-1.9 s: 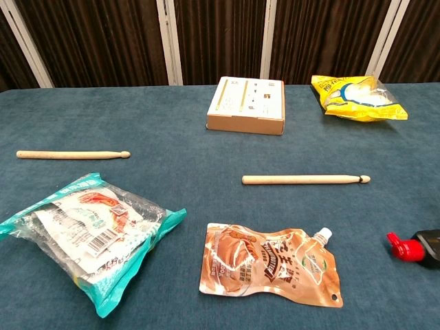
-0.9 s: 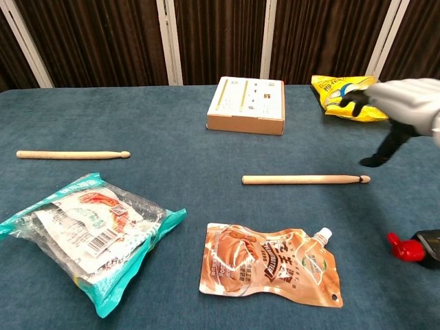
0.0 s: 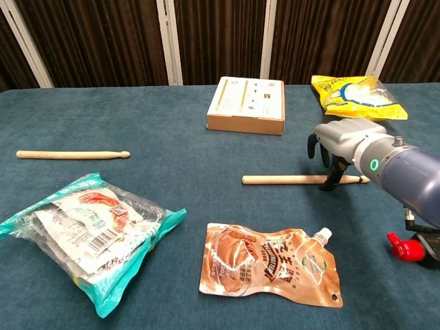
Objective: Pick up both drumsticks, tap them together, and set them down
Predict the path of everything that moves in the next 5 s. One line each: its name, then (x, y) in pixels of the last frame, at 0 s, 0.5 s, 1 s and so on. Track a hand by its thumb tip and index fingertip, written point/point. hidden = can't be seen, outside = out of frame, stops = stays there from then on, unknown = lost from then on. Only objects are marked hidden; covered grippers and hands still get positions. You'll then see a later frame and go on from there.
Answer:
wooden drumstick with black band: (306, 179) (306, 179) (306, 179) (306, 180) (305, 180) (302, 180) (296, 162) (303, 109) (321, 44) (330, 22) (339, 23)
left robot hand: outside outside outside outside outside outside outside outside outside (17, 140)/(24, 118) (25, 152)/(30, 133)
right robot hand: (322, 188)/(311, 157) (321, 188)/(317, 169) (315, 187)/(313, 173) (312, 188)/(310, 175) (310, 188)/(310, 175) (307, 188)/(307, 175) (301, 171)/(302, 157) (309, 120)/(311, 106) (325, 57)/(331, 42) (331, 34)/(339, 18) (339, 35)/(348, 19)

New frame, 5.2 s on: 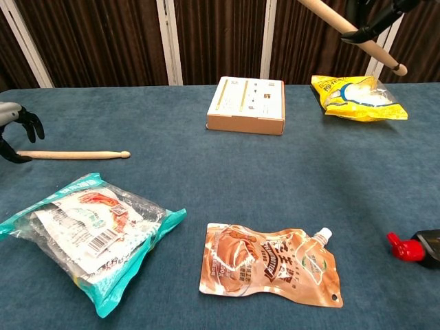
wooden drumstick with black band: (342, 25) (351, 23) (352, 26) (353, 30) (355, 32) (357, 37) (334, 41) (293, 16) (268, 0) (263, 0) (257, 1)
plain wooden drumstick: (74, 155) (74, 155) (69, 157) (69, 157) (65, 159) (60, 138) (76, 92) (116, 56) (138, 28) (156, 22) (169, 19)
left robot hand: (30, 159)/(33, 141) (55, 165)/(55, 152) (58, 164)/(60, 155) (57, 164)/(58, 157) (53, 166)/(53, 157) (46, 144)/(47, 135) (61, 104)/(58, 93) (100, 81)/(95, 66) (124, 58)/(118, 41) (147, 47)/(140, 30) (161, 41)/(153, 25)
right robot hand: (342, 37)/(352, 21) (353, 36)/(363, 21) (356, 41)/(366, 25) (357, 43)/(367, 29) (359, 45)/(368, 30) (357, 47)/(368, 34) (335, 52)/(344, 38) (295, 22)/(301, 13) (269, 0)/(275, 0) (261, 4)/(266, 0) (255, 9)/(259, 0)

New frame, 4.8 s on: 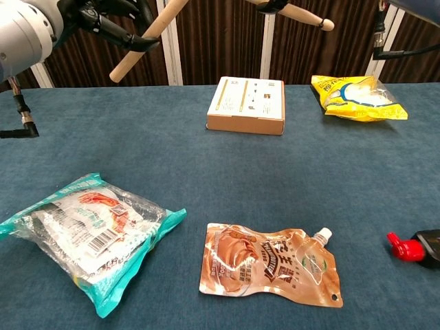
wooden drumstick with black band: (260, 1) (252, 1) (246, 2) (245, 3) (272, 8) (296, 46) (294, 97) (286, 137) (276, 155) (275, 153) (276, 159)
plain wooden drumstick: (165, 19) (175, 20) (180, 17) (175, 17) (139, 23) (40, 56) (33, 103) (55, 134) (63, 151) stops
left robot hand: (157, 42)/(148, 25) (168, 39)/(159, 24) (173, 41)/(166, 23) (169, 41)/(160, 25) (132, 46)/(123, 27) outside outside (35, 136)/(33, 127) (43, 150)/(54, 135) (26, 142)/(51, 97) outside
right robot hand: (258, 8)/(263, 0) (250, 10)/(254, 0) (243, 11)/(247, 0) (240, 12)/(246, 0) (270, 17)/(275, 2) (297, 57)/(301, 41) (296, 106)/(296, 91) (288, 145)/(287, 132) (279, 163)/(278, 150) (284, 163)/(265, 122) (329, 115)/(317, 58)

